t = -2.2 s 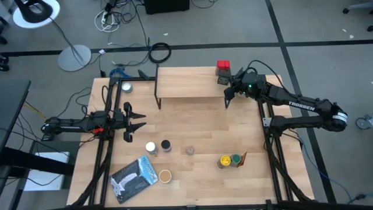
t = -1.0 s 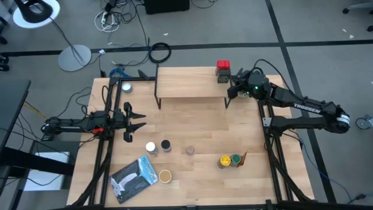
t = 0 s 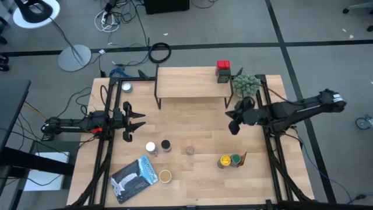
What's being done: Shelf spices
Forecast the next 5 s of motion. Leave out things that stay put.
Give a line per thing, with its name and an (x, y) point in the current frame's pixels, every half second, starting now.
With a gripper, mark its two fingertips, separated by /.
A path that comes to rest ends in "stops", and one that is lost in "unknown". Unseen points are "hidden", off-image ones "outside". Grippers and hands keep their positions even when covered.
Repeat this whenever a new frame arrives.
robot's left gripper: (145, 116)/(146, 122) (145, 116)/(146, 122) (145, 116)/(146, 122) (145, 116)/(146, 122) (145, 115)/(145, 122) (143, 111)/(143, 118) (142, 111)/(142, 117) (153, 113)/(154, 120) (165, 113)/(167, 120) (165, 109)/(169, 122) (166, 110)/(170, 125)
robot's right gripper: (225, 114)/(225, 114) (216, 120)/(216, 119) stops

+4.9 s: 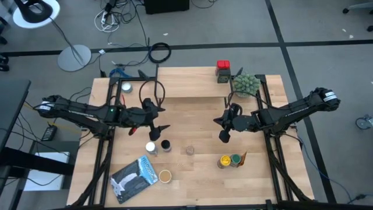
tan-lidded spice jar: (166, 176) (166, 176) (166, 176) (166, 176) (166, 176) (166, 176) (166, 176) (166, 176) (167, 173) (168, 171) (169, 163)
robot's left gripper: (165, 110)/(170, 125) (168, 110)/(172, 125) (167, 116)/(169, 132) (165, 129)/(166, 145) (158, 148)/(159, 166) (156, 167)/(157, 184) (158, 173)/(160, 190) (159, 172)/(162, 188) (165, 164)/(169, 180) (171, 163)/(174, 178) (172, 166)/(175, 176)
robot's right gripper: (214, 121)/(214, 120) (214, 121)/(214, 120) (214, 121)/(214, 120) (214, 124)/(214, 123) (217, 135)/(217, 135) (218, 138)/(218, 138) stops

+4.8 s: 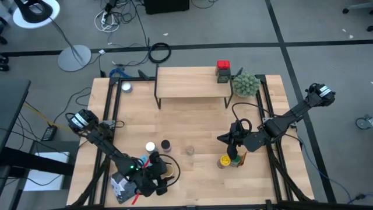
tan-lidded spice jar: (168, 171) (170, 151) (171, 130) (173, 110) (171, 86) (172, 78) stops
robot's left gripper: (172, 165)/(175, 176) (173, 167)/(175, 178) (180, 155)/(181, 168) (178, 104)/(179, 116) (174, 78)/(176, 88) (175, 72)/(178, 81) (175, 72)/(179, 81) (176, 64)/(179, 74) (169, 67)/(173, 77) (158, 99)/(158, 101) (157, 112)/(157, 113)
robot's right gripper: (218, 138)/(218, 138) (218, 138)/(218, 138) (218, 140)/(218, 140) (218, 143)/(218, 143) (216, 142)/(216, 142) (215, 138)/(215, 138) (215, 138)/(215, 138) (215, 138)/(215, 138) (214, 137)/(214, 137) (209, 127)/(209, 126) (184, 105)/(184, 105)

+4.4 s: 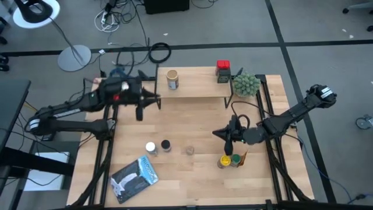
robot's left gripper: (160, 94)/(160, 97) (157, 110)/(157, 112) stops
robot's right gripper: (212, 131)/(212, 131) (189, 110)/(189, 110) (181, 83)/(181, 83) (175, 90)/(175, 90) (176, 82)/(176, 82) (169, 89)/(169, 89) (169, 93)/(169, 93) (169, 91)/(169, 91) (163, 94)/(163, 94) (166, 88)/(166, 88) (167, 79)/(167, 79)

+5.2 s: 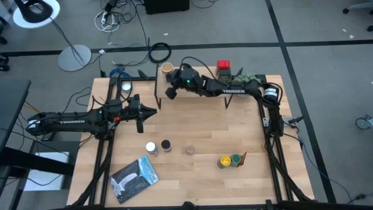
robot's left gripper: (157, 110)/(157, 111) (157, 111)/(157, 112) (160, 113)/(160, 114) (161, 107)/(162, 111) (161, 106)/(163, 112) (162, 113)/(162, 120) (165, 128)/(165, 136) (166, 137)/(166, 145) (166, 138)/(166, 146) (174, 136)/(174, 144) (175, 134)/(175, 145)
robot's right gripper: (166, 77)/(166, 77) (173, 87)/(173, 87) (201, 105)/(201, 105) (214, 113)/(214, 113) (218, 115)/(218, 115) (221, 118)/(221, 118) stops

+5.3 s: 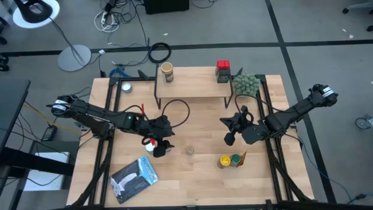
black-lidded purple spice jar: (166, 146) (166, 146) (167, 145) (167, 145) (177, 107) (182, 76) (181, 69) (180, 72) stops
robot's left gripper: (175, 134)/(175, 146) (168, 136)/(168, 147) (168, 141)/(168, 151) (169, 139)/(169, 147) (179, 105)/(179, 113) (180, 68)/(181, 75) (176, 63)/(179, 68) (180, 67)/(182, 72) (180, 68)/(182, 75) (181, 68)/(184, 76) (179, 64)/(182, 73)

